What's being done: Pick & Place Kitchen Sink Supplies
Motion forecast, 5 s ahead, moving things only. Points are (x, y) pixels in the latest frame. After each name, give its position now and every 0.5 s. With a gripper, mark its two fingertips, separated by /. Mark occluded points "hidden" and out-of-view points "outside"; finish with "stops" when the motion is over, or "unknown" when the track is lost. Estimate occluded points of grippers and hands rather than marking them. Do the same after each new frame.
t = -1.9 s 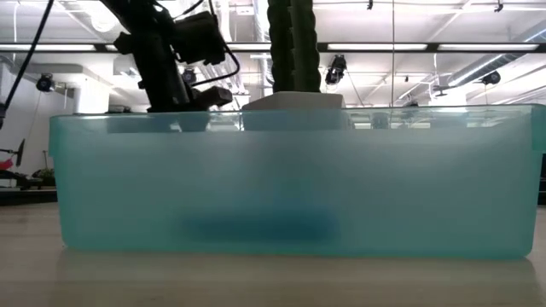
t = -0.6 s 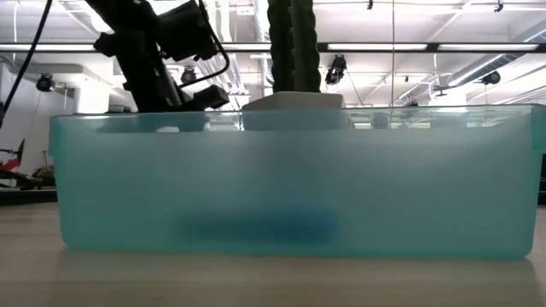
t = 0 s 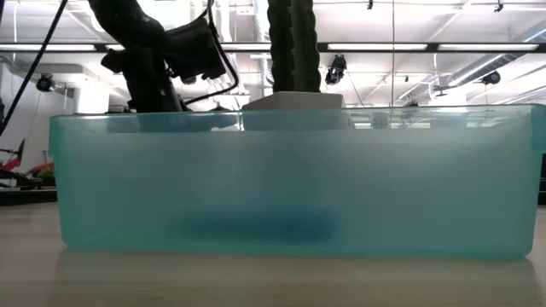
robot's left gripper: (180, 192)/(202, 184) (192, 188)/(193, 187) (186, 163)/(186, 163) (187, 95)/(187, 94) (155, 104)/(155, 104) (153, 139)/(154, 139) (150, 158)/(154, 158) (160, 129)/(172, 123) (148, 65)/(151, 46) (13, 56)/(1, 22) outside

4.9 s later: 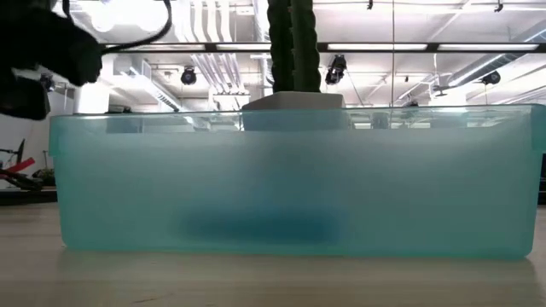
robot's left gripper: outside outside outside outside outside outside (109, 6)/(109, 6) outside outside outside outside

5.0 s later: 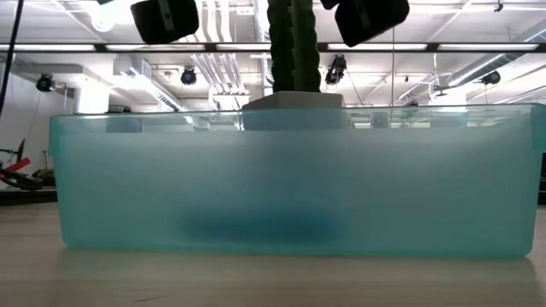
translucent teal bin: (300, 182) (300, 182) (300, 182) (300, 182) (300, 182) (300, 182) (303, 180) (305, 179) (322, 181) (330, 181) (346, 181)
blue sponge: (258, 228) (258, 228) (258, 228) (258, 228) (258, 228) (258, 228) (258, 227) (257, 226) (249, 230) (248, 232) (264, 233)
blue sponge: hidden hidden hidden hidden hidden (263, 68) (257, 110) (250, 152) (244, 171) (243, 176) (263, 188)
robot's right gripper: outside outside outside outside outside (300, 41)/(301, 42) (293, 106)/(294, 107) (282, 110)/(283, 111) (283, 127)/(284, 128) (280, 124)/(296, 141) (280, 113)/(310, 144)

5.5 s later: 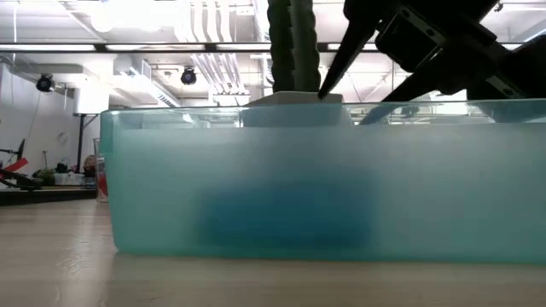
robot's left gripper: outside outside (158, 6)/outside (173, 76)/(161, 59) (197, 125)/(189, 113) (207, 149)/(202, 137) (182, 157)/(176, 148) (145, 158)/(139, 149) (198, 125)/(190, 110) (214, 158)/(207, 147) (219, 186)/(212, 178)
robot's right gripper: (320, 98)/(351, 124) (320, 51)/(344, 75) outside outside outside outside outside outside outside stops

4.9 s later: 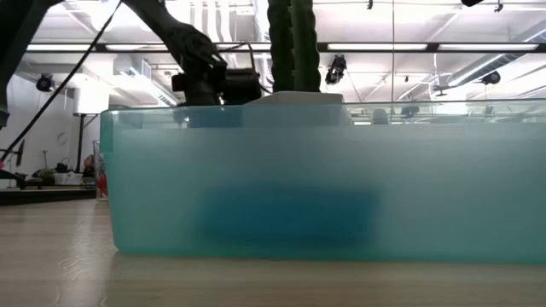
blue sponge: hidden hidden hidden hidden (189, 48) (189, 5) hidden hidden hidden hidden hidden
robot's left gripper: (220, 180)/(214, 171) (217, 198)/(214, 194) (202, 192)/(202, 192) (181, 144)/(181, 144) (178, 82)/(178, 82) (175, 28)/(175, 28) outside outside outside outside outside

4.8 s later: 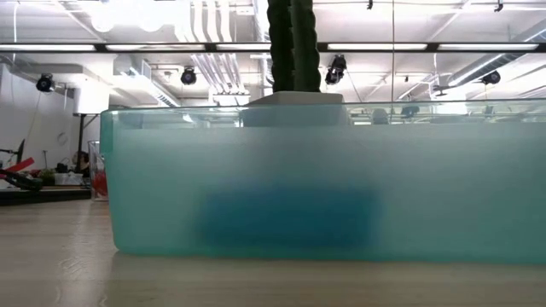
blue sponge: hidden hidden hidden hidden hidden hidden hidden hidden hidden (274, 59) (284, 85)
robot's right gripper: outside outside outside outside outside outside outside outside outside (312, 62)/(313, 64) (319, 82)/(320, 83)

